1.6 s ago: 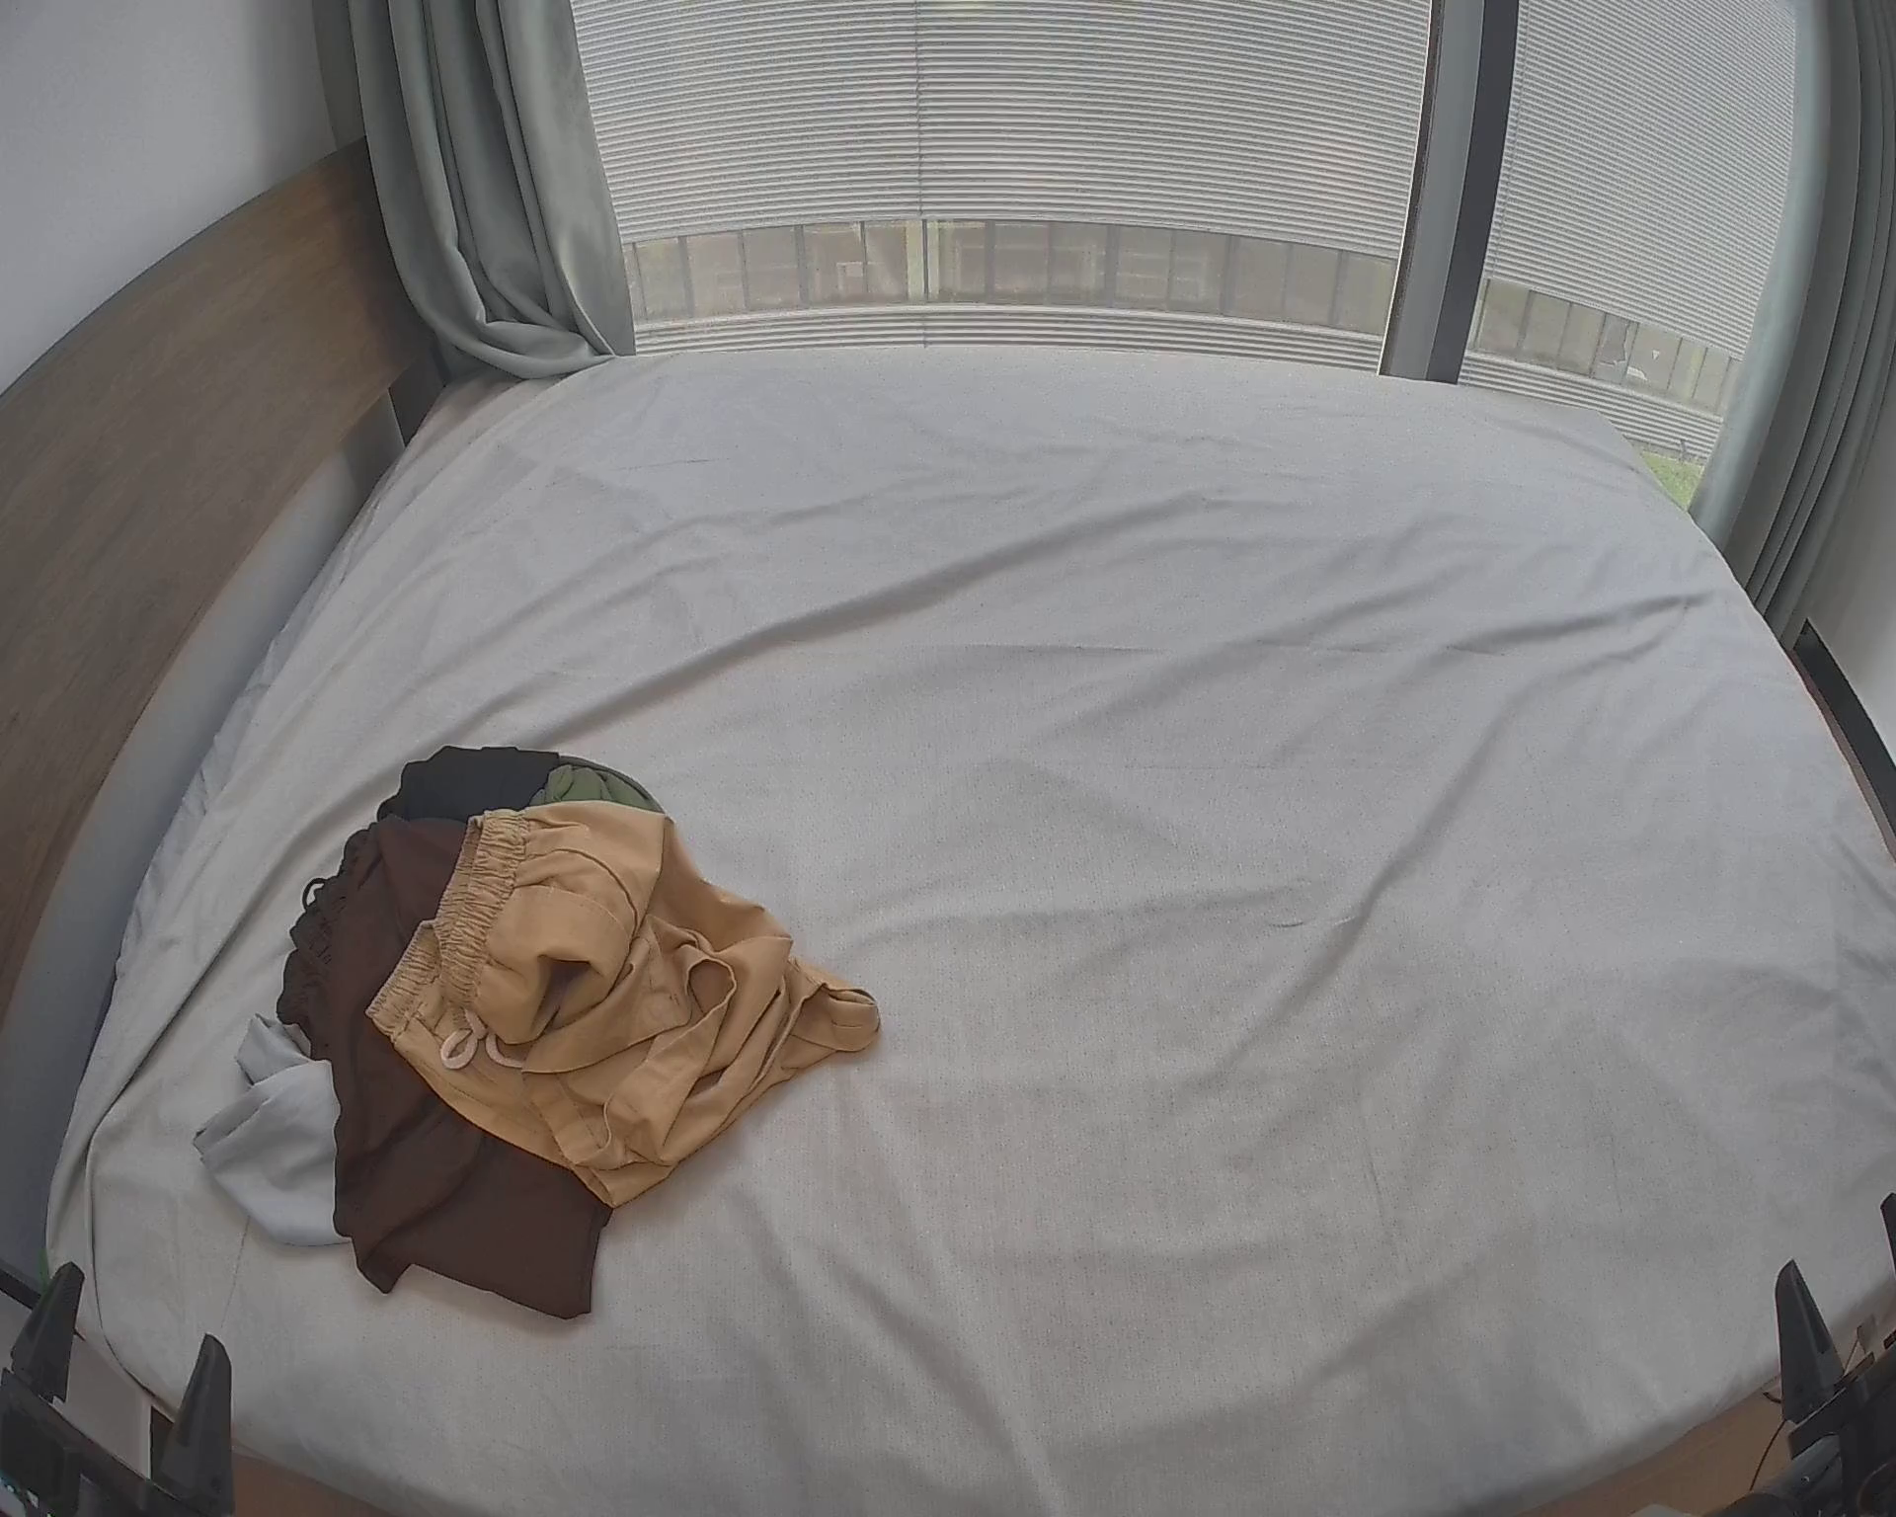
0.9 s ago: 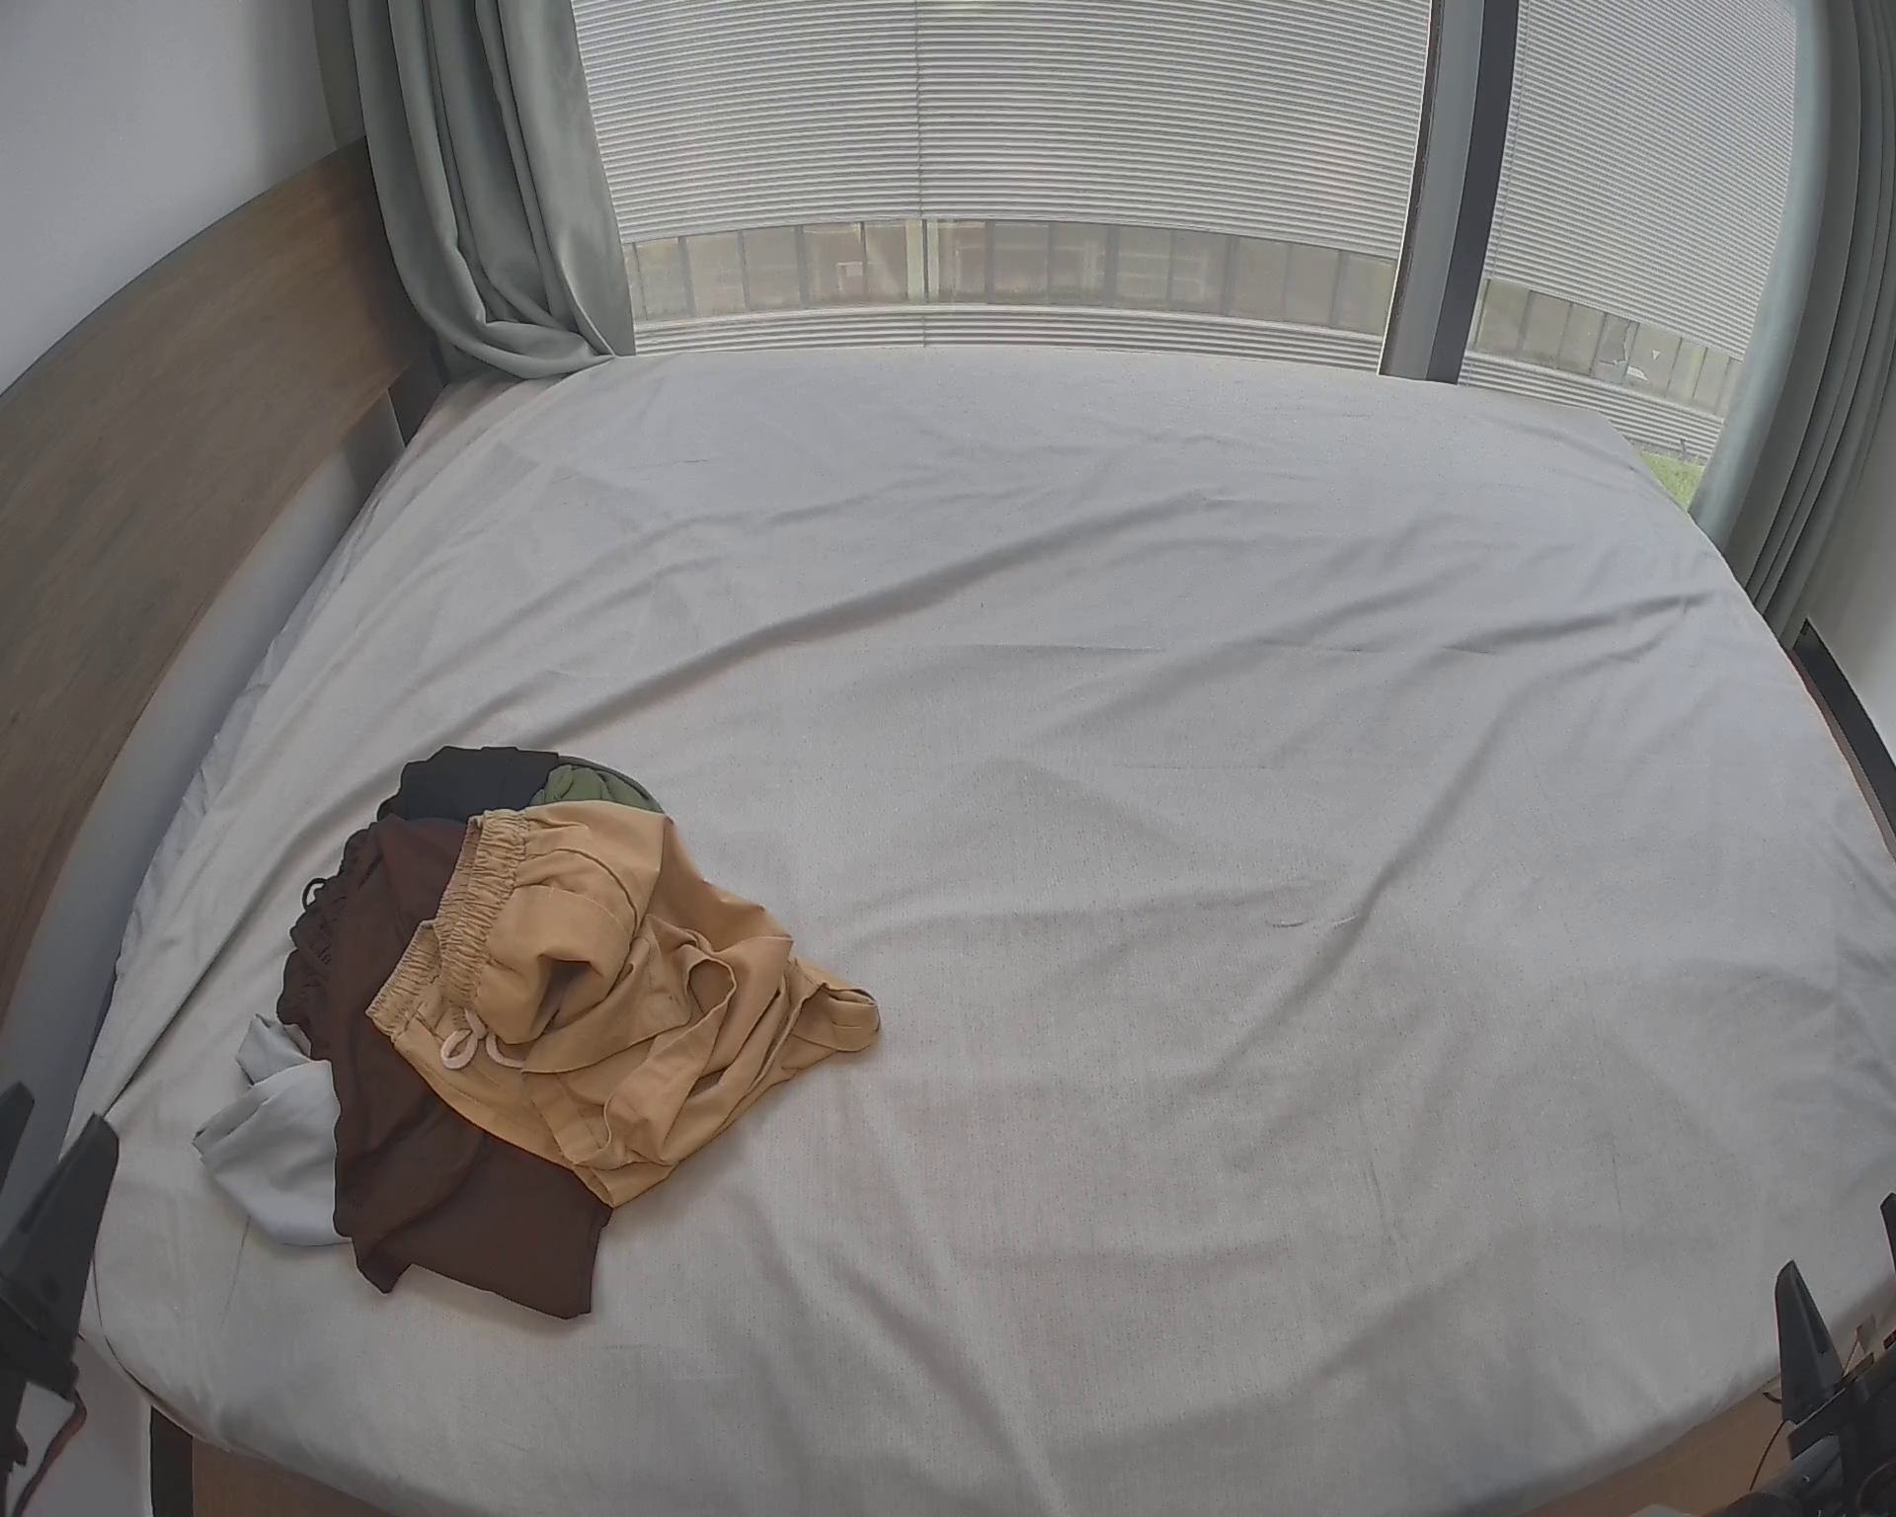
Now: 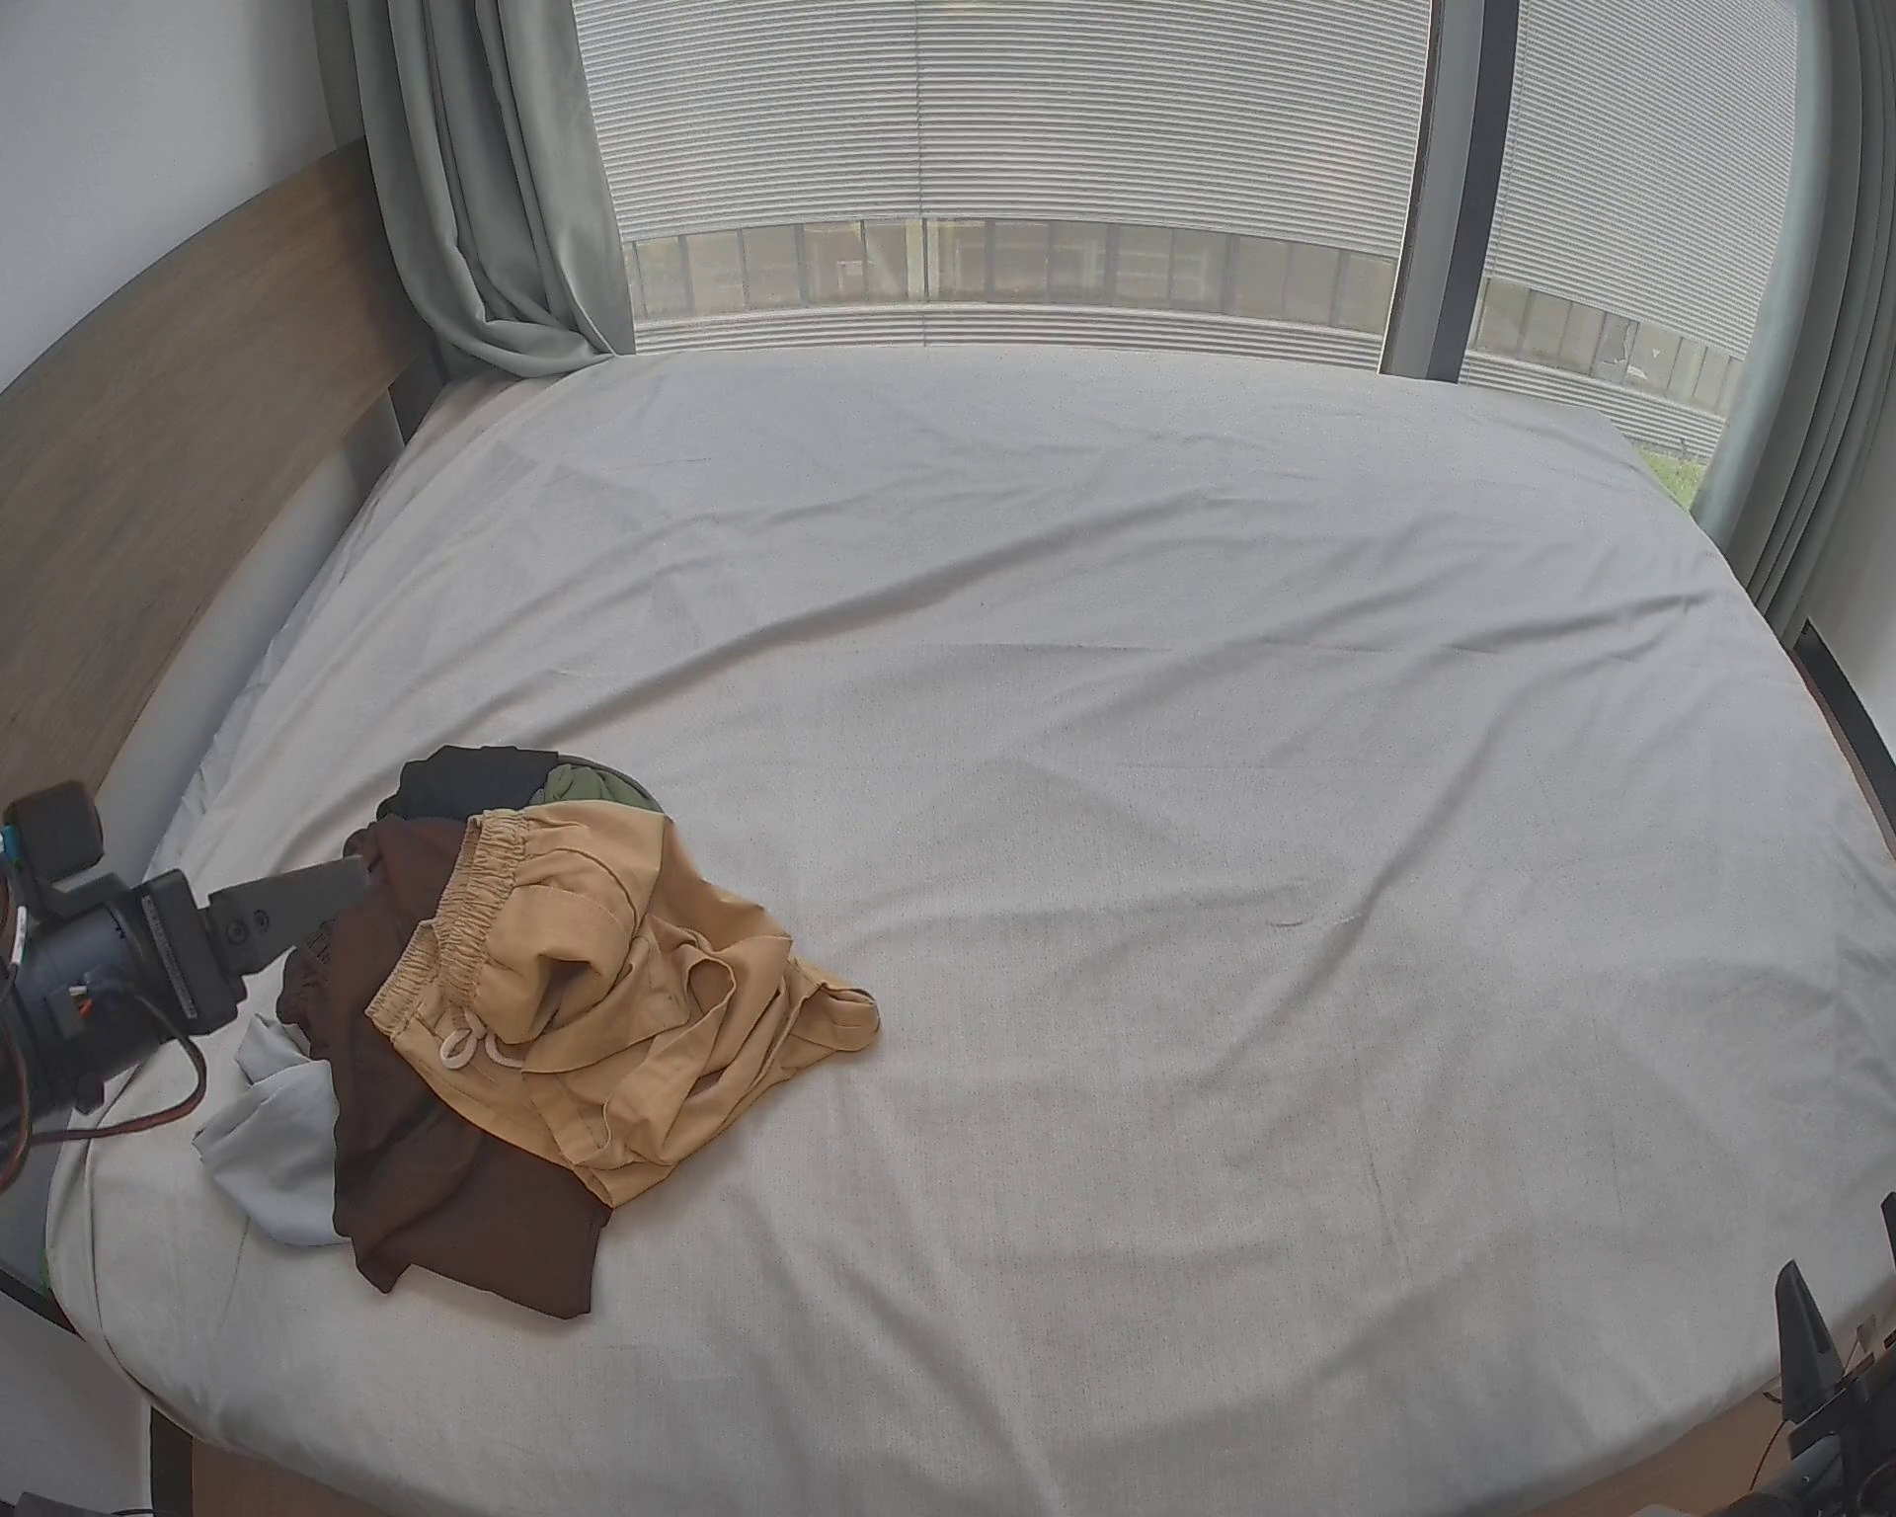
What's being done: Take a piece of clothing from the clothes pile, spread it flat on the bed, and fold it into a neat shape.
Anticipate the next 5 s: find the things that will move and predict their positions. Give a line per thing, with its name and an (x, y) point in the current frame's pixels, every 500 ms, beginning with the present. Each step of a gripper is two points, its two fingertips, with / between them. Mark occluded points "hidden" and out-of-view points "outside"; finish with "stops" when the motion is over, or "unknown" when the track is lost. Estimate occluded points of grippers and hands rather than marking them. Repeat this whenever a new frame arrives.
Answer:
robot's left gripper: (250, 900)/(352, 866) (311, 872)/(412, 827) (380, 845)/(477, 798) (423, 838)/(519, 791) (457, 852)/(552, 817) (491, 863)/(582, 829) (505, 865)/(590, 835) (561, 872)/(566, 870) (558, 864)/(566, 860) (535, 907)/(615, 876) (574, 902)/(579, 900)

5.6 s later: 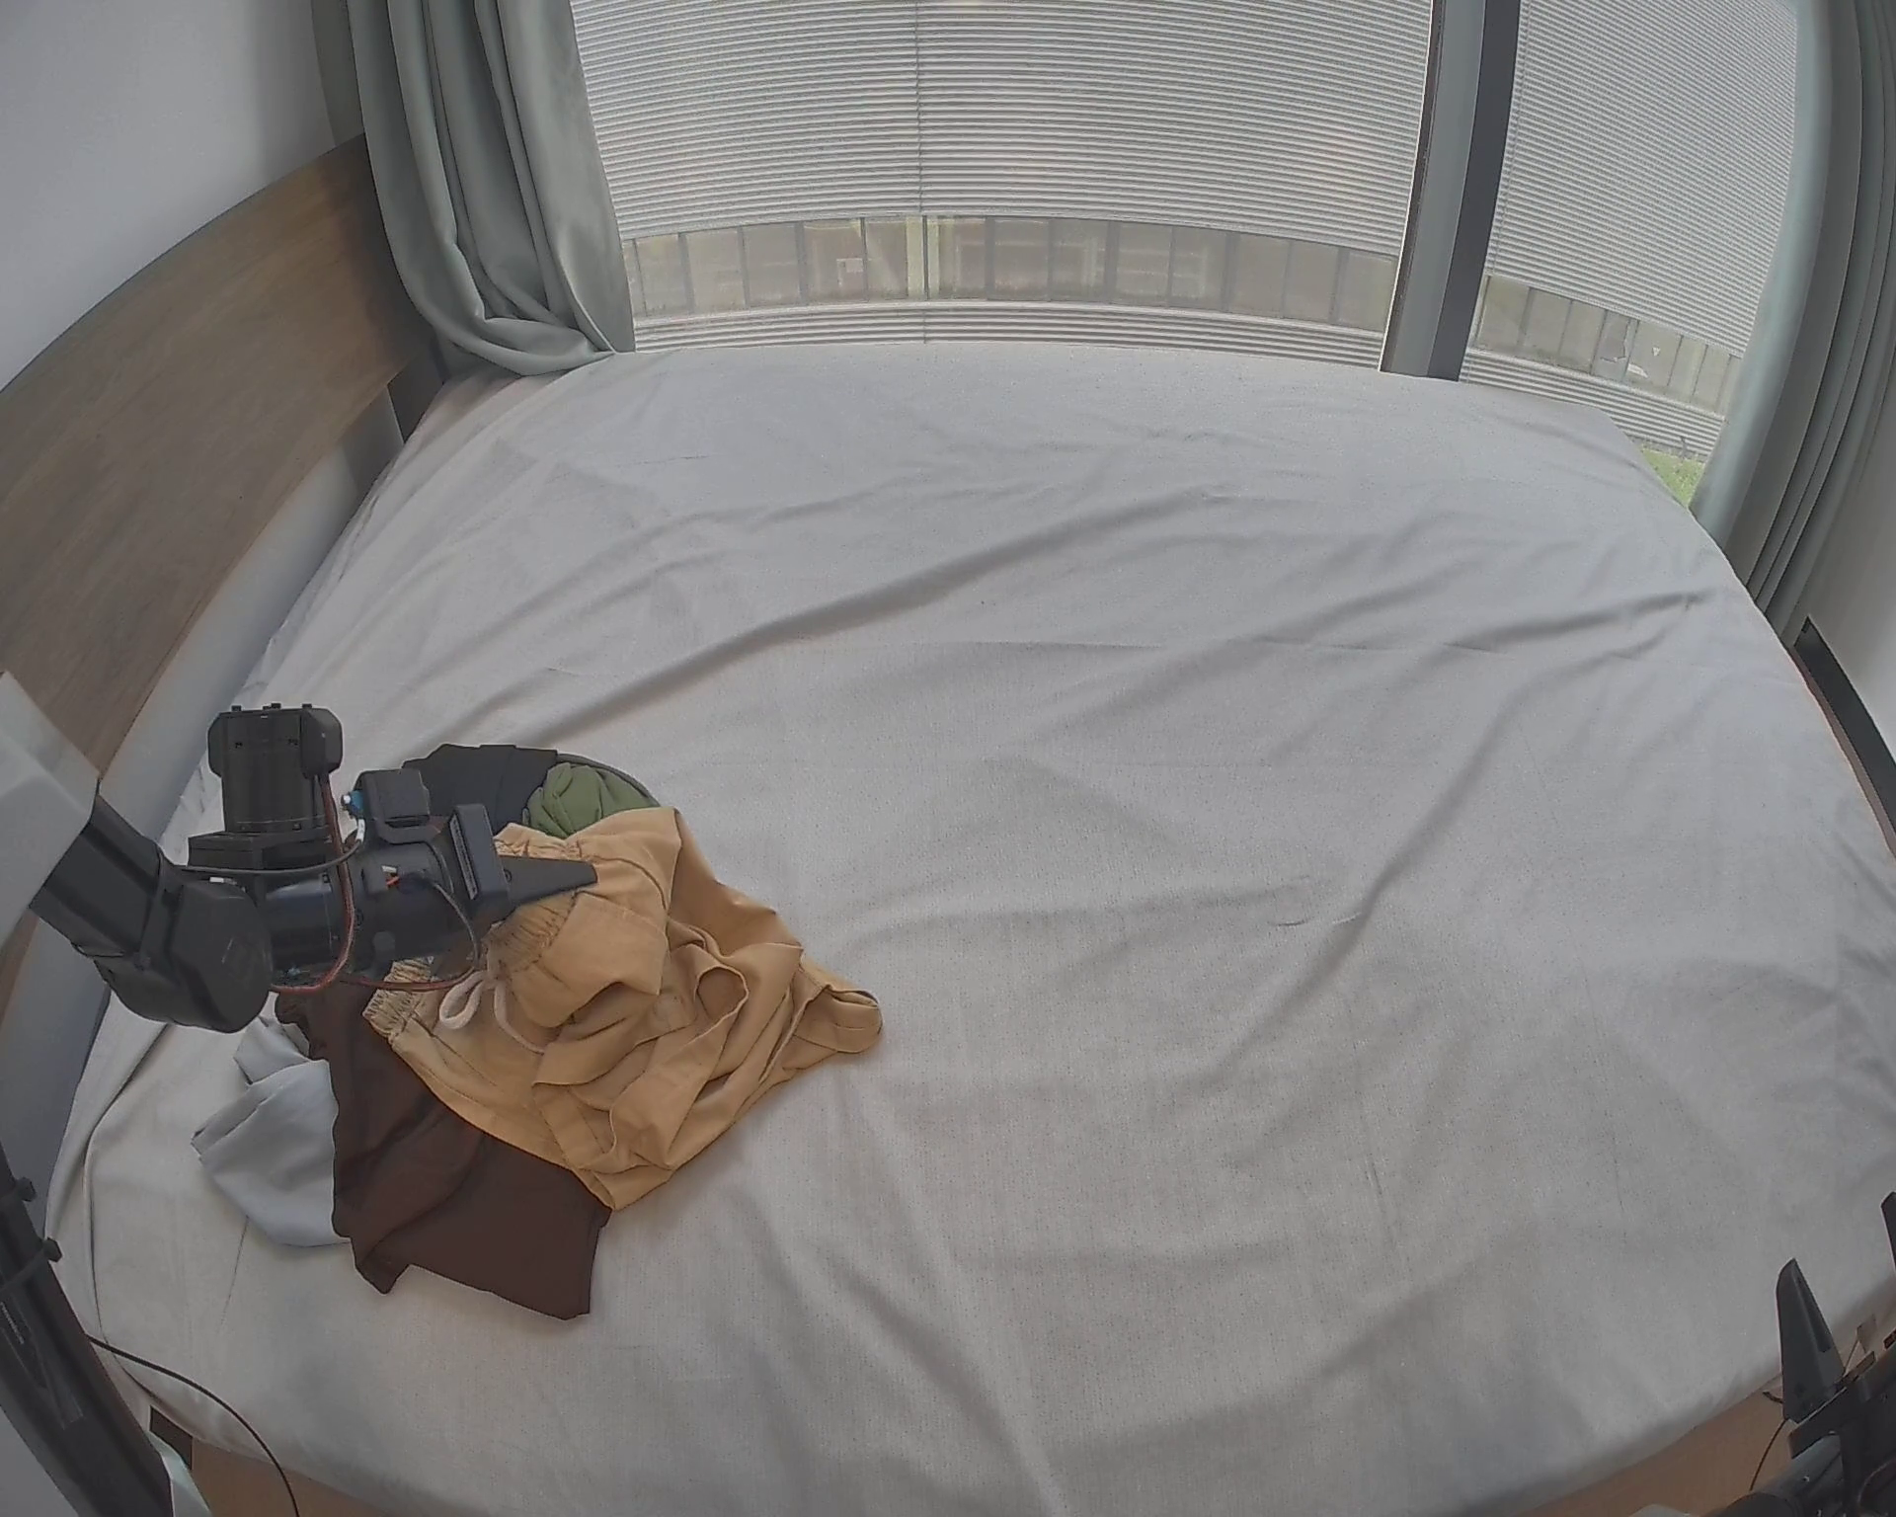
tan drawstring shorts: (619, 995) (621, 987) (664, 985) (733, 986) (787, 987) (870, 963) (994, 884) (1044, 837) (1093, 835) (1140, 858) (1102, 890)
robot's left gripper: (587, 875)/(591, 871) (602, 804)/(605, 799) (624, 741)/(627, 735) (711, 638)/(712, 630) (795, 624)/(797, 615) (890, 563)/(890, 552) (974, 432)/(972, 418) (1040, 355)/(1037, 340) (1112, 305)/(1108, 288) (1227, 345)/(1223, 328) (1037, 452)/(1035, 439)

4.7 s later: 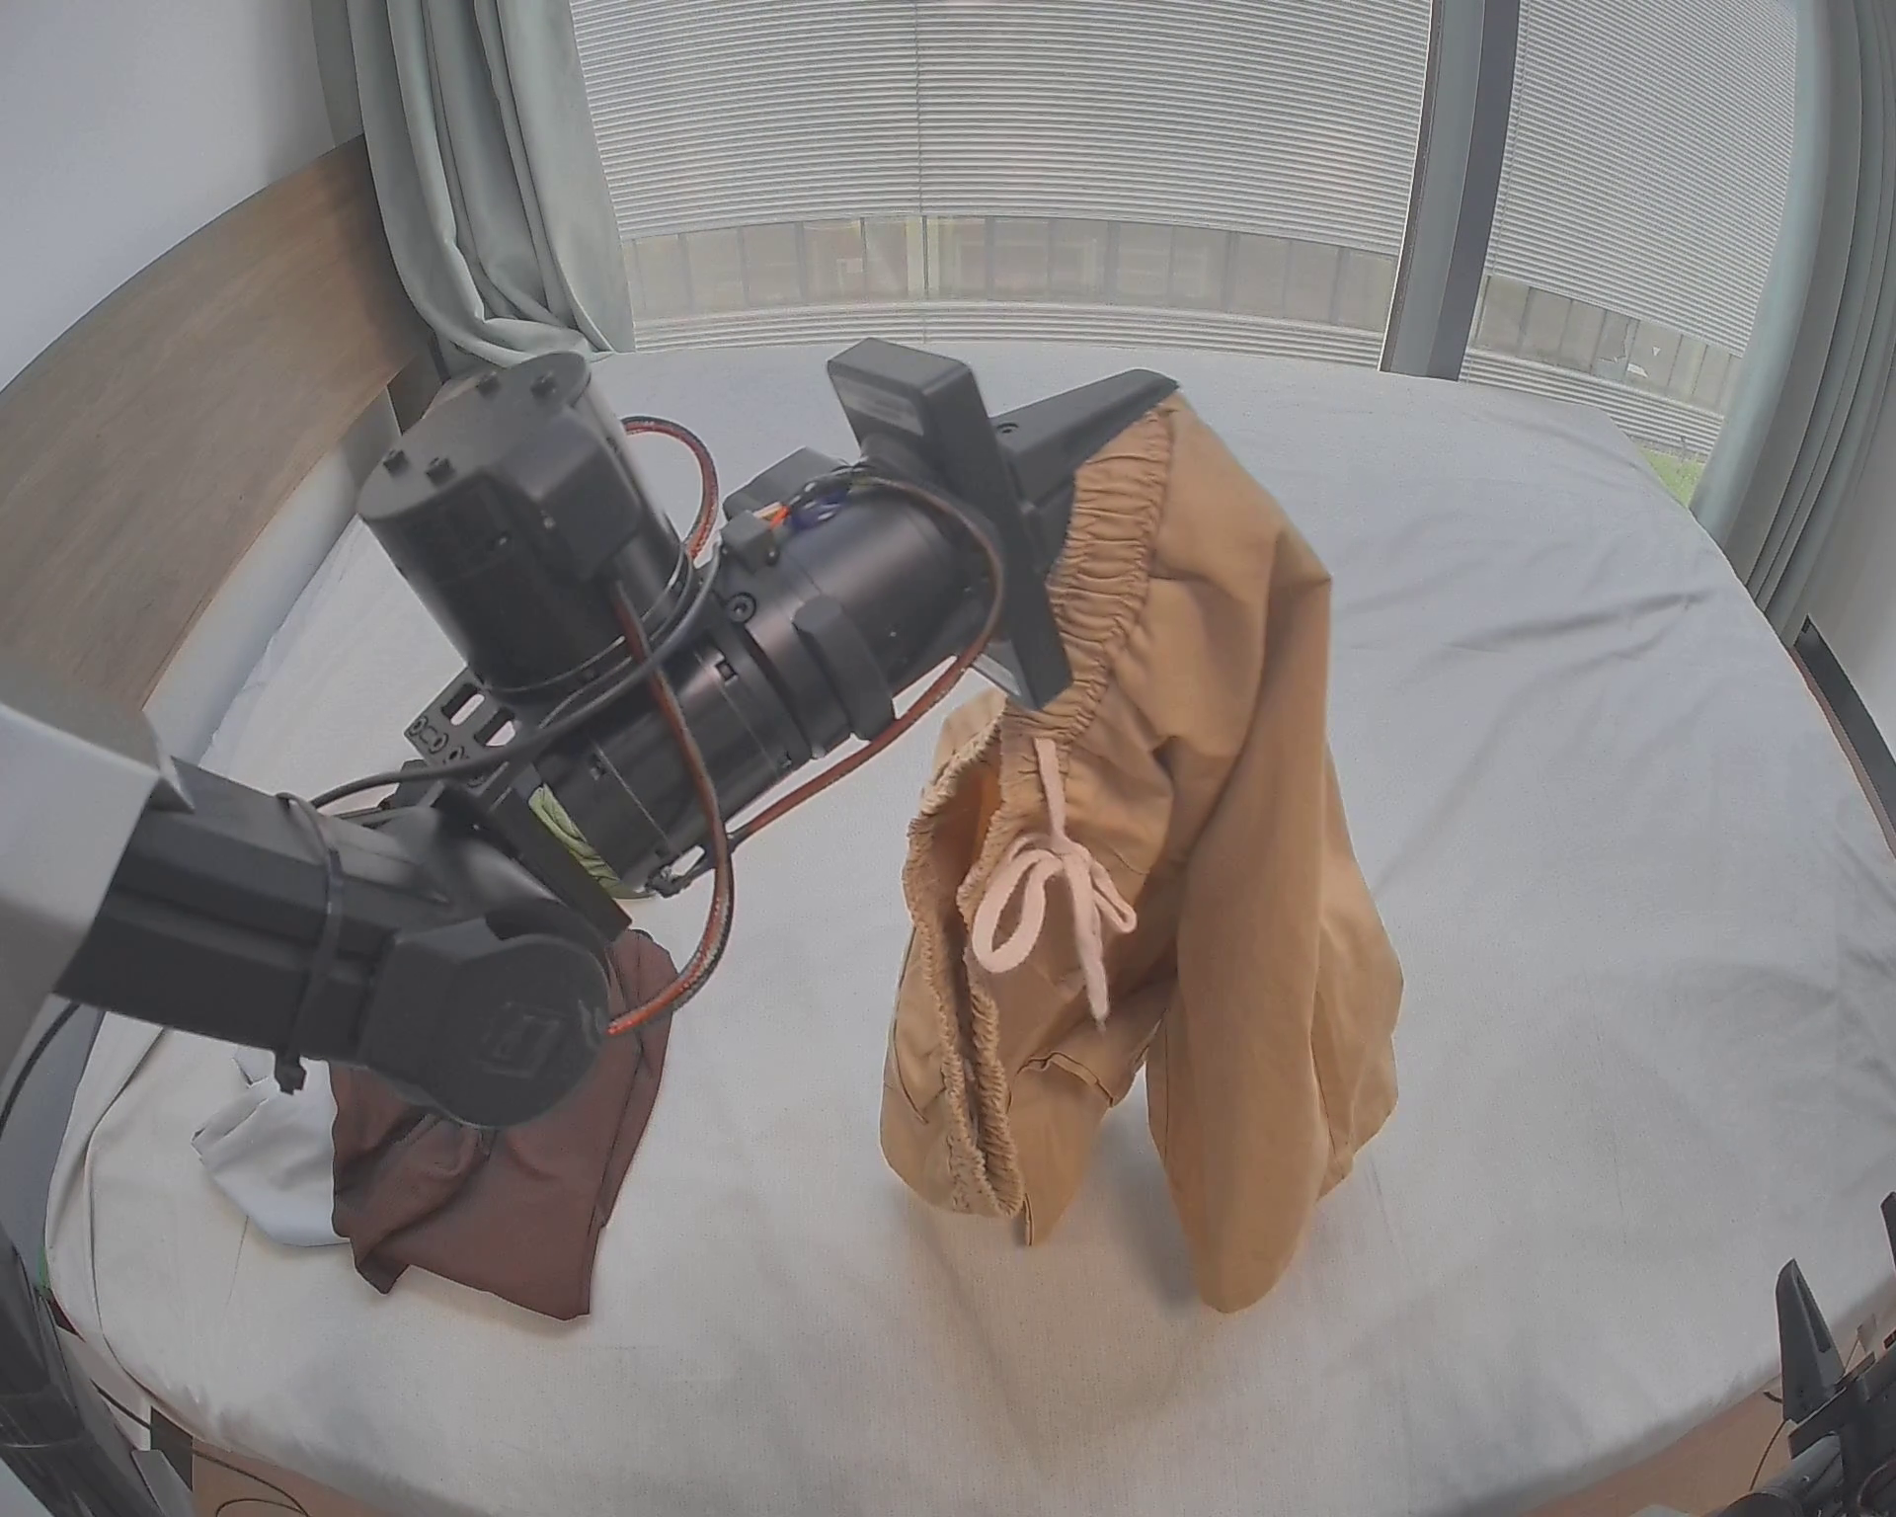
tan drawstring shorts: (1149, 871) (1071, 902) (992, 933) (950, 966) (971, 990) stops
robot's left gripper: (1159, 392)/(1156, 378) (985, 531)/(984, 520) (778, 669)/(779, 661) (693, 807)/(696, 802) (684, 869)/(687, 864) (666, 861)/(669, 856) (669, 858)/(672, 854) (665, 851)/(668, 847) (660, 848)/(662, 844) (649, 850)/(651, 845) (642, 857)/(645, 853)
robot's right gripper: (1796, 1256)/(1891, 1193) (1796, 1256)/(1891, 1193) (1796, 1256)/(1891, 1193) (1796, 1256)/(1892, 1193) (1796, 1256)/(1892, 1193) outside outside/(1894, 806) (1649, 732)/(1675, 743) (1453, 824)/(1519, 826) (1343, 949)/(1410, 965) (1271, 1052)/(1344, 1066)

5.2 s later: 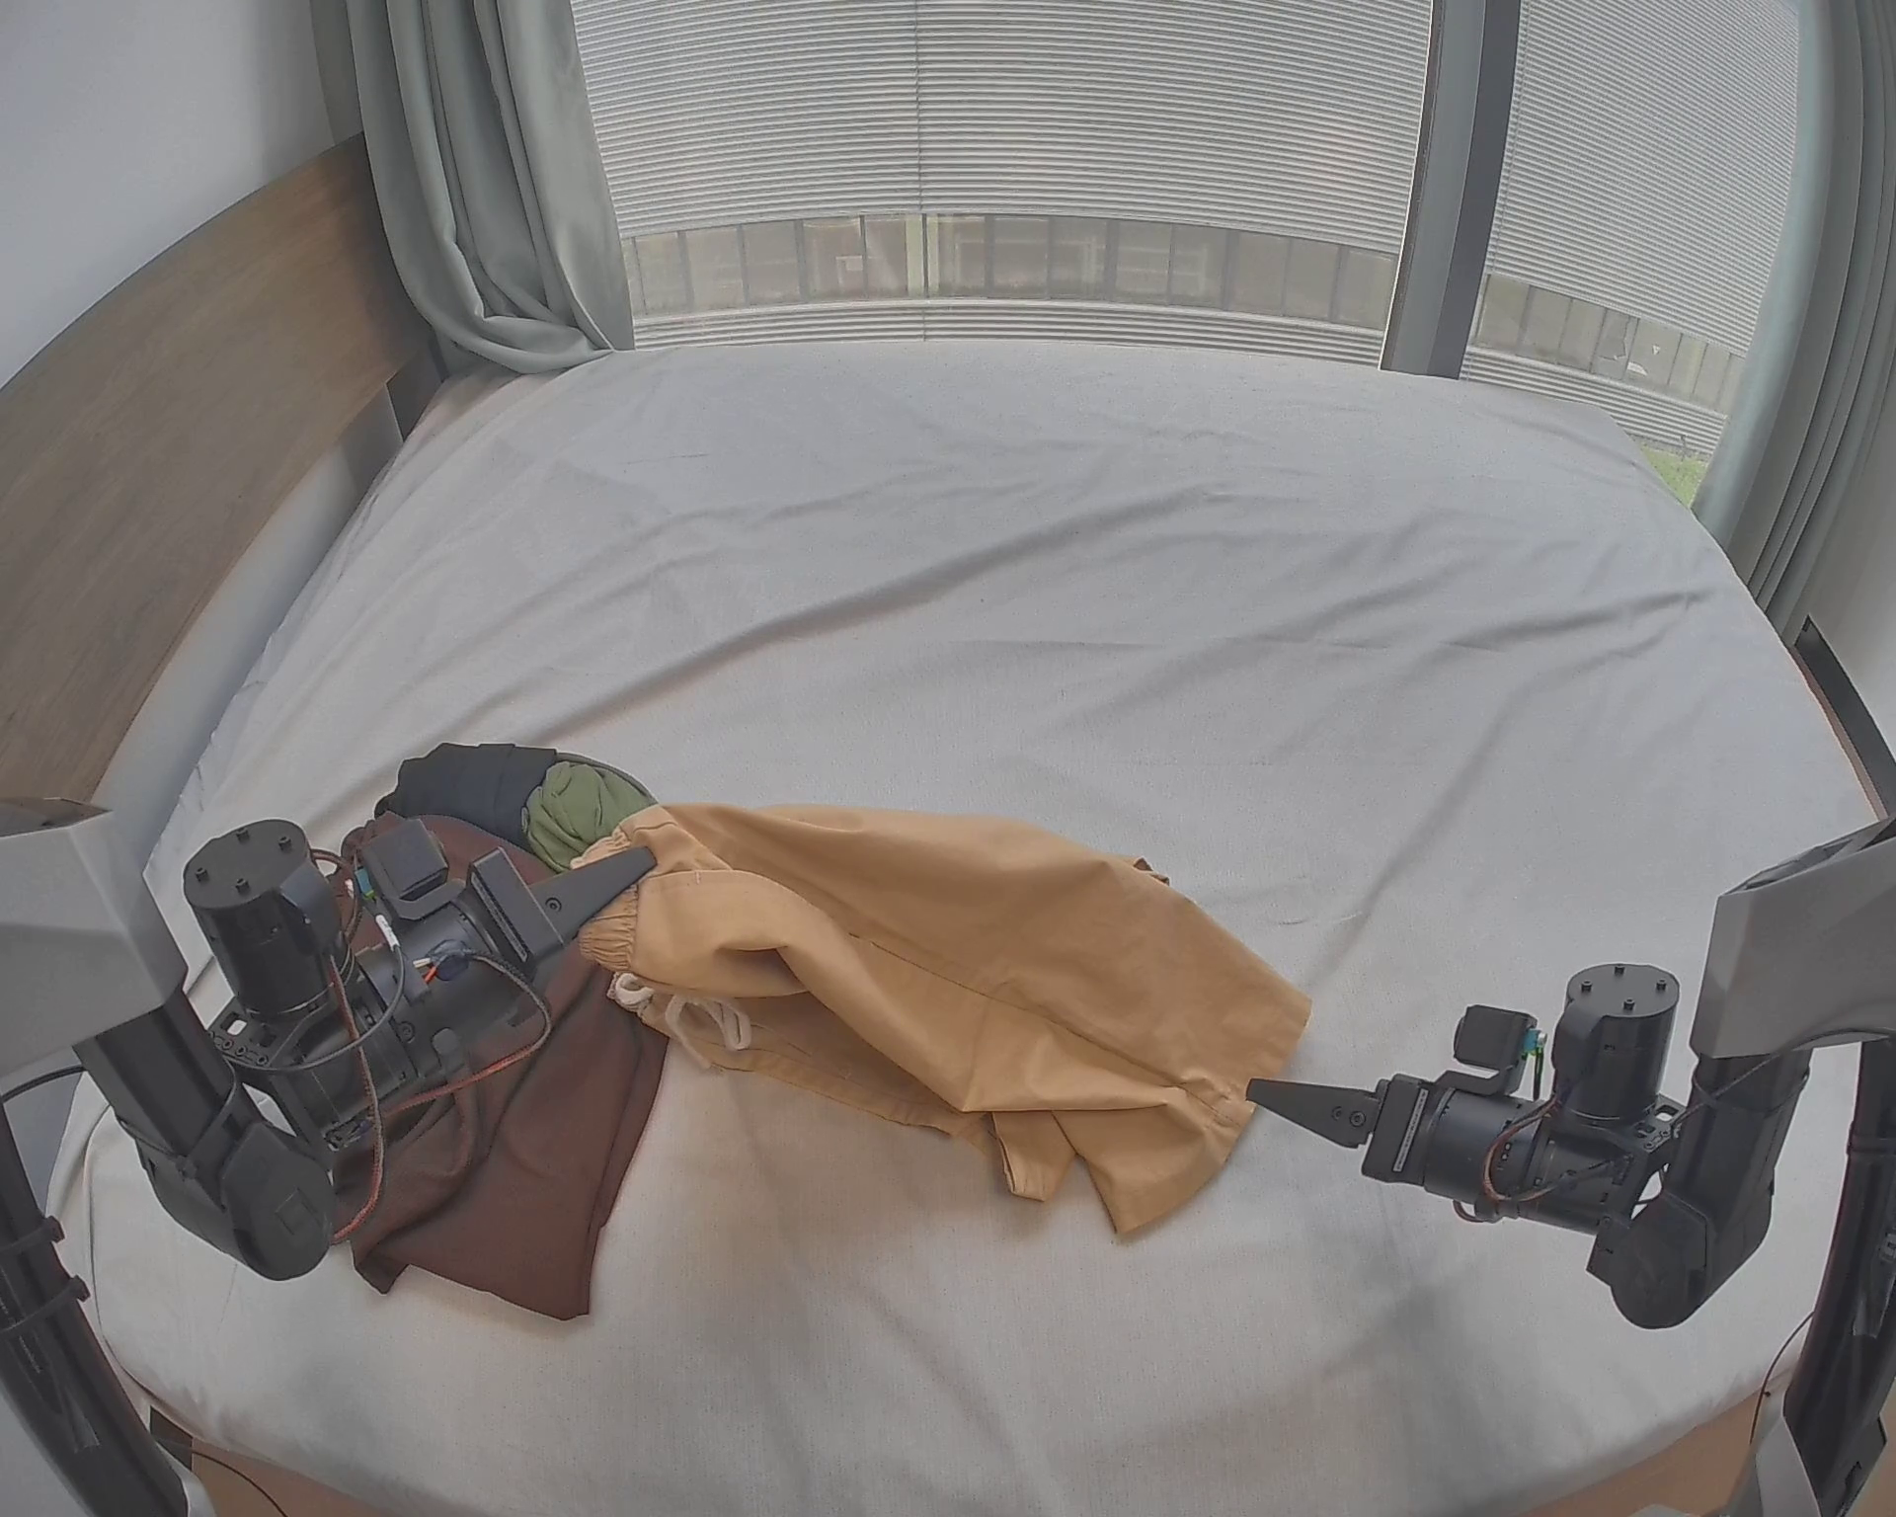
robot's right gripper: (1257, 1079)/(1331, 1095) (1228, 1089)/(1300, 1118) (1200, 1080)/(1269, 1116) (1165, 1061)/(1233, 1100) (1139, 1052)/(1204, 1097) (1182, 1052)/(1192, 1059) (1218, 996)/(1220, 999) (1206, 1002)/(1239, 1039) (1158, 1040)/(1212, 1084) (1167, 1056)/(1185, 1070) (1202, 1033)/(1205, 1035)

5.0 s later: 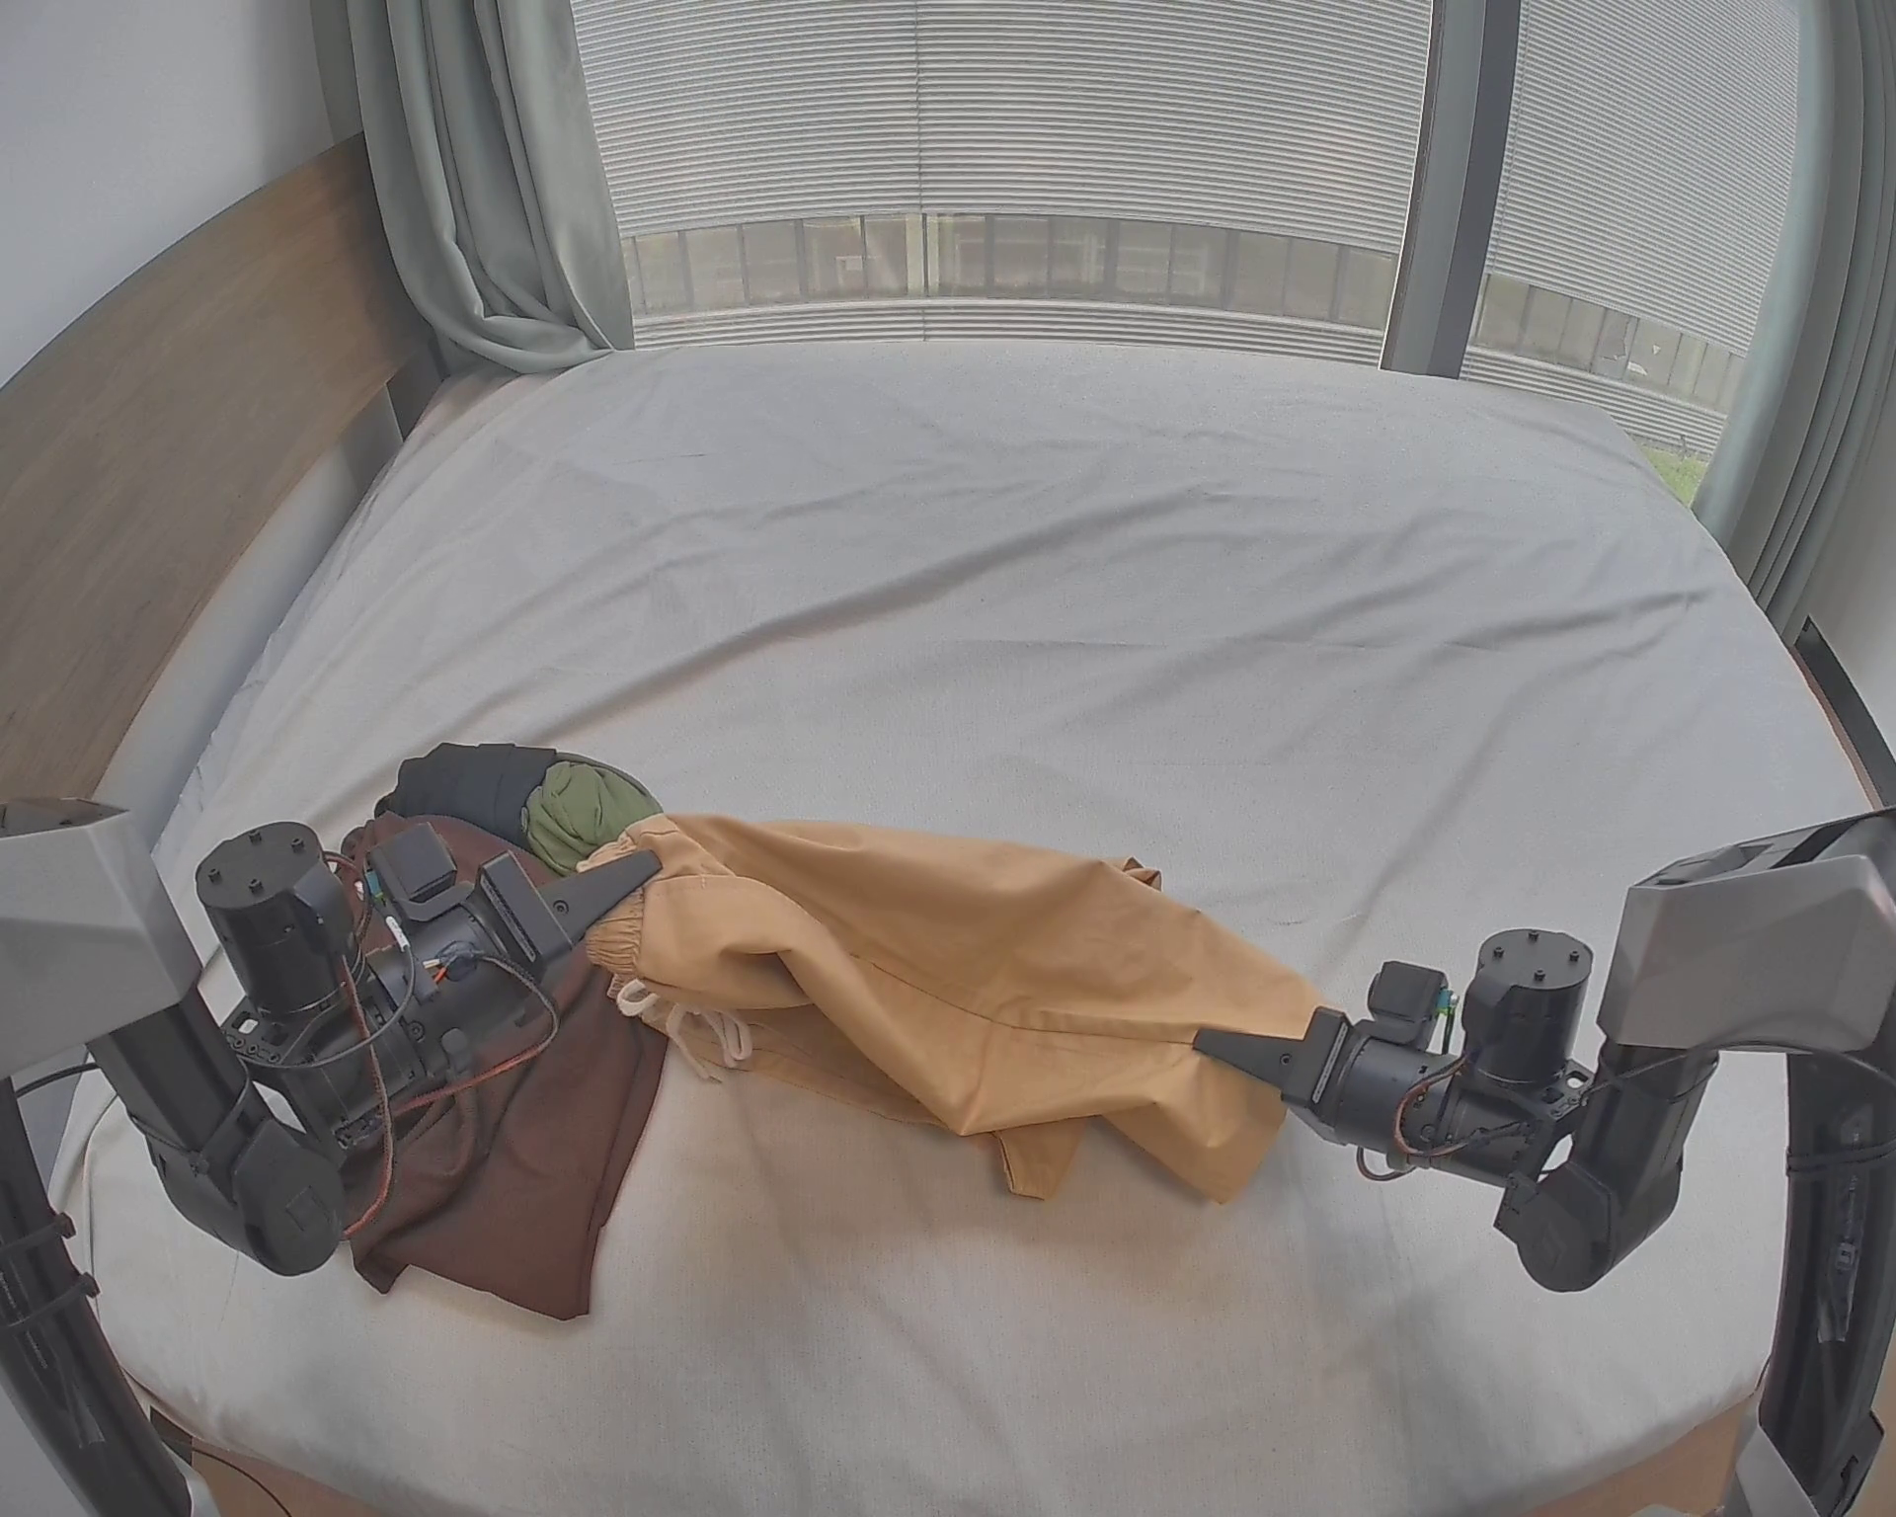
tan drawstring shorts: (975, 990) (989, 974) (1005, 949) (1020, 911) (1022, 894) (1019, 891) (998, 887) (976, 886) (981, 871) (981, 846) (984, 837)
robot's left gripper: (648, 863)/(651, 859) (651, 862)/(655, 858) (631, 829)/(635, 826) (609, 781)/(611, 778) (587, 744)/(590, 740) (570, 737)/(574, 732) (544, 723)/(549, 717) (532, 719)/(537, 713) (553, 710)/(557, 704) (579, 692)/(582, 686) (610, 662)/(613, 656)
robot's right gripper: (1202, 1033)/(1205, 1035) (1263, 945)/(1265, 948) (1335, 853)/(1336, 855) (1397, 787)/(1398, 790) (1435, 745)/(1436, 748) (1452, 720)/(1453, 723) (1431, 721)/(1432, 724) (1397, 745)/(1399, 747) (1395, 705)/(1396, 707) (1372, 646)/(1374, 648) (1343, 629)/(1345, 631)

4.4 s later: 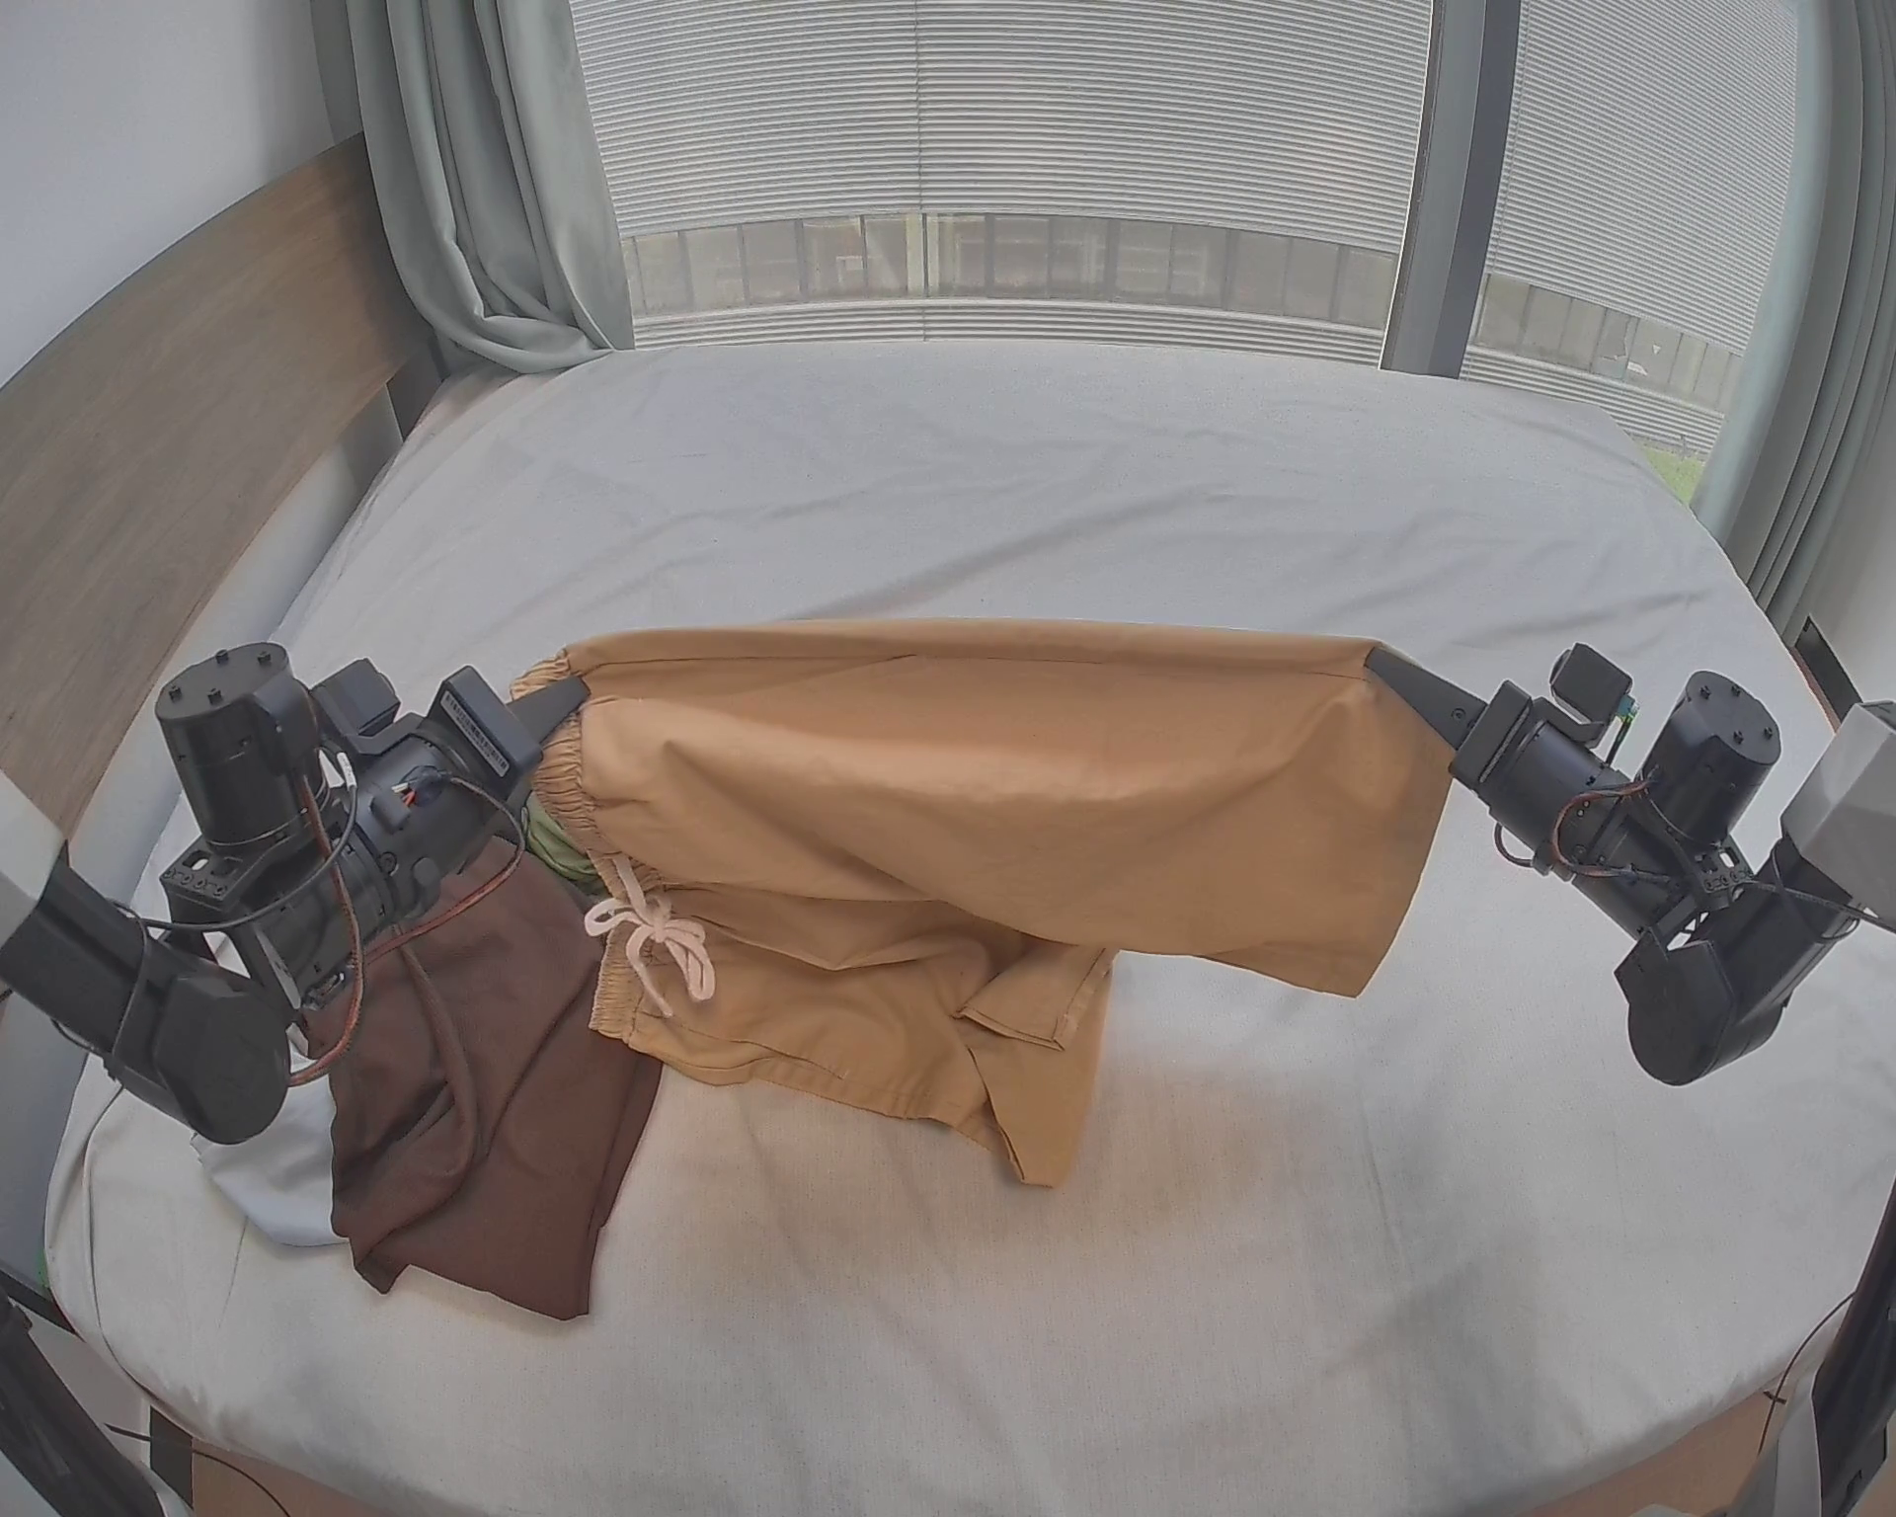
tan drawstring shorts: (981, 847) (983, 839) (986, 830) (985, 825) (983, 821) (981, 818) (960, 846) (933, 889) stops
robot's left gripper: (571, 691)/(575, 685) (603, 662)/(607, 656) (628, 652)/(632, 647) (650, 645)/(653, 640) (668, 625)/(671, 620) (681, 624)/(684, 619) (654, 648)/(717, 567) (637, 662)/(698, 574) (631, 777)/(702, 692) (614, 877)/(684, 806) (593, 873)/(661, 803)
robot's right gripper: (1379, 653)/(1381, 655) (1347, 632)/(1349, 634) (1327, 629)/(1330, 631) (1318, 611)/(1320, 613) (1315, 604)/(1318, 606) (1306, 598)/(1309, 600) (1290, 563)/(1335, 601) (1306, 630)/(1362, 668) (1241, 721)/(1304, 758) (1066, 845)/(1147, 875) (1007, 920)/(1095, 958)

